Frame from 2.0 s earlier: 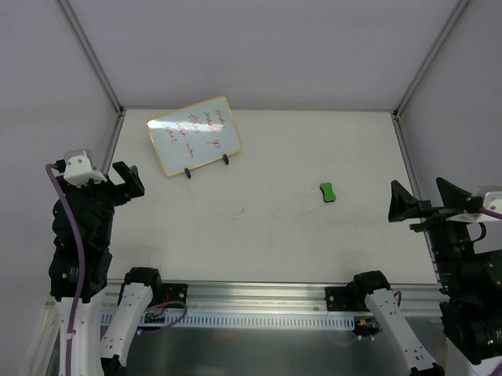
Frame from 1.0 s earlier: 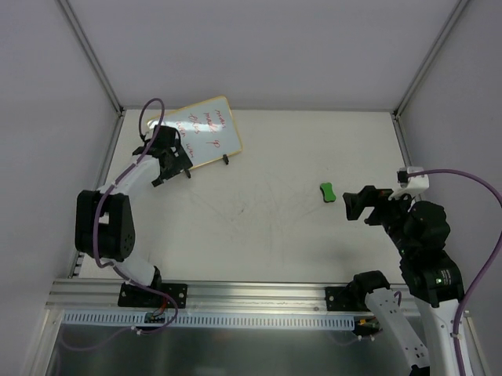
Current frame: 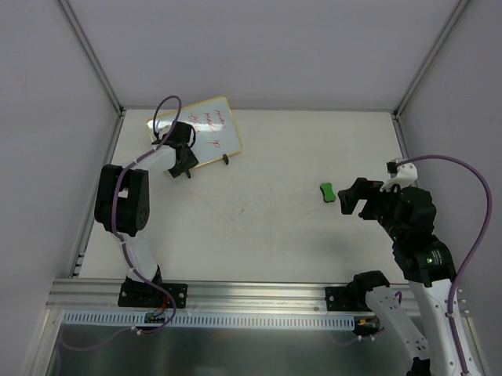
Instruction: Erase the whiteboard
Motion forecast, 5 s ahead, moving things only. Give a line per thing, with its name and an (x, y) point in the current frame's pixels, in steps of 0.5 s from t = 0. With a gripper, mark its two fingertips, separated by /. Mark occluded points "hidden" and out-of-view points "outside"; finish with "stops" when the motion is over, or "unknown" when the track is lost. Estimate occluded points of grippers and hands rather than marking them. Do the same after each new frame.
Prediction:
yellow-framed whiteboard: (195, 136) (195, 136) (198, 137) (211, 144) (239, 169) (250, 183) (252, 187) stops
robot's left gripper: (180, 173)/(191, 166) (183, 174)/(192, 169) (187, 175)/(190, 174) (202, 183)/(204, 182) (225, 210)/(228, 210) (232, 222)/(235, 222) (231, 227)/(237, 226) (226, 229)/(248, 226) (213, 198)/(239, 194) (179, 186)/(205, 179) (183, 192)/(205, 188)
robot's right gripper: (340, 192)/(368, 193) (340, 191)/(368, 191) (340, 191)/(369, 192) (339, 194)/(368, 194) (338, 201)/(366, 204) (333, 202)/(357, 207) (323, 189)/(343, 192) (319, 190)/(337, 193) (321, 192)/(335, 194) (323, 193)/(333, 194) (324, 191)/(331, 192)

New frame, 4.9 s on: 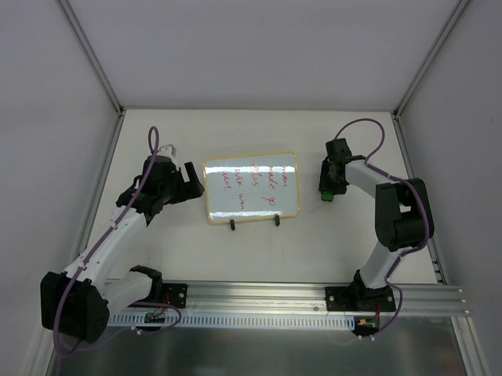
robot's left gripper: (180, 193)/(202, 188) (188, 192)/(206, 189) (189, 181)/(205, 179) (192, 162)/(205, 163) (201, 161)/(207, 162) (206, 163)/(207, 164) stops
robot's right gripper: (323, 191)/(332, 192) (326, 187)/(334, 187) (286, 175)/(294, 171) (258, 179)/(264, 174) (250, 176)/(256, 170) (236, 174)/(242, 168) (225, 175)/(231, 170) (229, 201)/(235, 196) (227, 158)/(233, 153) (221, 181)/(228, 176) (215, 208)/(221, 202)

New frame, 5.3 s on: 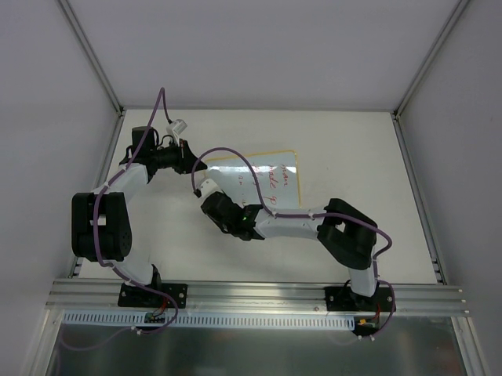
robot's right gripper: (219, 213)/(225, 208) (232, 182)/(239, 178) (234, 171)/(241, 168) (241, 206)/(248, 202) (241, 201)/(247, 197) (220, 176)/(227, 172) (251, 167)/(258, 165) (258, 169)/(266, 167) (248, 181)/(255, 179) (266, 181)/(273, 180) (238, 201)/(245, 198)

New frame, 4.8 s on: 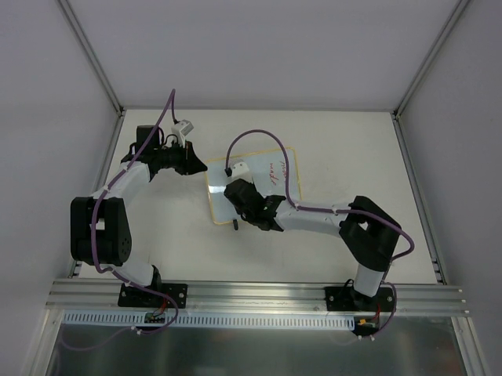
robot's right gripper: (239, 198)/(246, 195) (241, 205)/(248, 202) (260, 206)/(267, 204) (275, 196)/(282, 195) (257, 190)/(264, 189) (277, 194)/(284, 195) (286, 184)/(293, 185) (265, 153)/(272, 154) (278, 175)/(285, 176) (280, 175)/(287, 177) (259, 153)/(266, 154)

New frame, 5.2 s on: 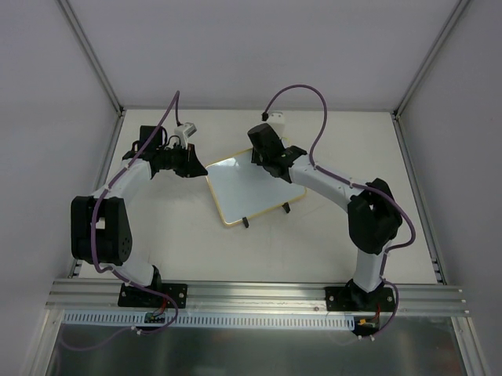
robot's left gripper: (206, 172)/(207, 172) (206, 171)/(208, 172) (207, 171)/(208, 172) (206, 171)/(208, 172) (206, 171)/(207, 172) (207, 171)/(208, 171) (206, 171)/(207, 172) (205, 170)/(207, 171) (200, 169)/(209, 173) (191, 161)/(211, 168) (137, 127)/(171, 128)
robot's right gripper: (258, 153)/(265, 154) (287, 153)/(294, 155) (294, 180)/(301, 182) (281, 157)/(288, 158) (279, 157)/(286, 159) (294, 189)/(300, 192) (317, 178)/(324, 181) (341, 194)/(347, 198) (334, 192)/(350, 203) (342, 181)/(365, 195) (395, 139)/(432, 150)

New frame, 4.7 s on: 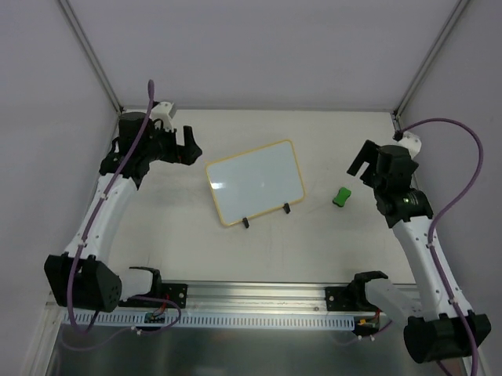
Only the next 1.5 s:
robot's left gripper: (176, 145)/(201, 150) (94, 123)/(135, 122) (74, 142)/(119, 141) (76, 144)/(121, 143)
robot's right gripper: (357, 162)/(384, 175) (428, 142)/(473, 153) (430, 155)/(477, 165) (426, 159)/(474, 166)

